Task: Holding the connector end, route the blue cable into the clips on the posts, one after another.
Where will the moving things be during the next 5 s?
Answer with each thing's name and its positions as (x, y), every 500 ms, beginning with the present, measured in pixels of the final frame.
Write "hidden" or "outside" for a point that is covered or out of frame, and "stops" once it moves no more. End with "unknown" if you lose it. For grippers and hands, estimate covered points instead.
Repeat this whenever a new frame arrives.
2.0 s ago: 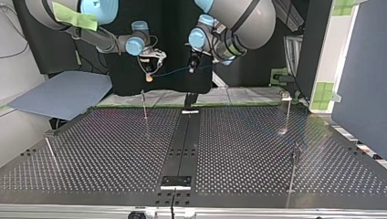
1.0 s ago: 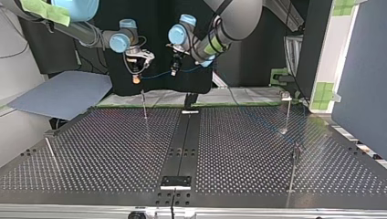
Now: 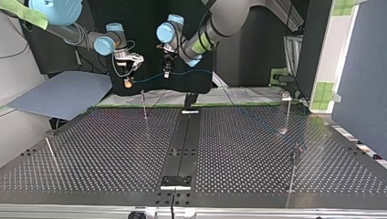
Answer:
blue cable with connector: (233, 105) (229, 106) (226, 107) (225, 108) (224, 109) (222, 110) (221, 114) (222, 117) (220, 119) stops
robot's left gripper: (165, 75) (161, 82) (158, 82) (155, 87) (151, 90) (151, 90) (152, 94) (152, 96) (149, 100) (153, 100) (152, 100)
robot's right gripper: (130, 82) (126, 85) (122, 87) (125, 89) (117, 91) (114, 91) (115, 91) (114, 93) (113, 95) (115, 97) (114, 99)

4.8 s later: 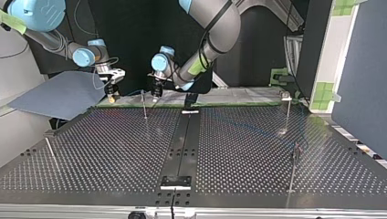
robot's left gripper: (154, 99) (153, 104) (159, 110) (160, 108) (160, 106) (153, 103) (154, 90) (145, 85) (144, 84) (146, 84) (150, 83)

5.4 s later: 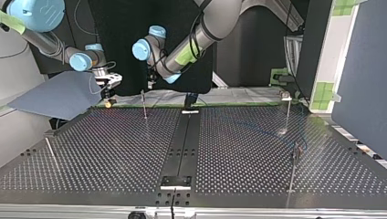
robot's left gripper: (151, 83) (152, 83) (152, 82) (148, 85) (148, 90) (146, 92) (148, 89) (154, 84) (161, 77) (171, 68) (181, 57)

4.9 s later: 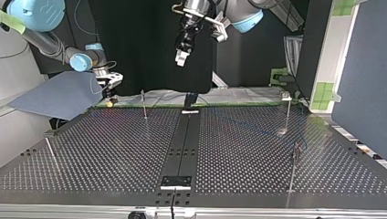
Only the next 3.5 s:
blue cable with connector: (220, 117) (217, 117) (212, 119) (210, 118) stops
robot's left gripper: (179, 60) (191, 47) (196, 51) (205, 62) stops
robot's right gripper: (113, 102) (104, 108) (92, 118) (83, 126) stops

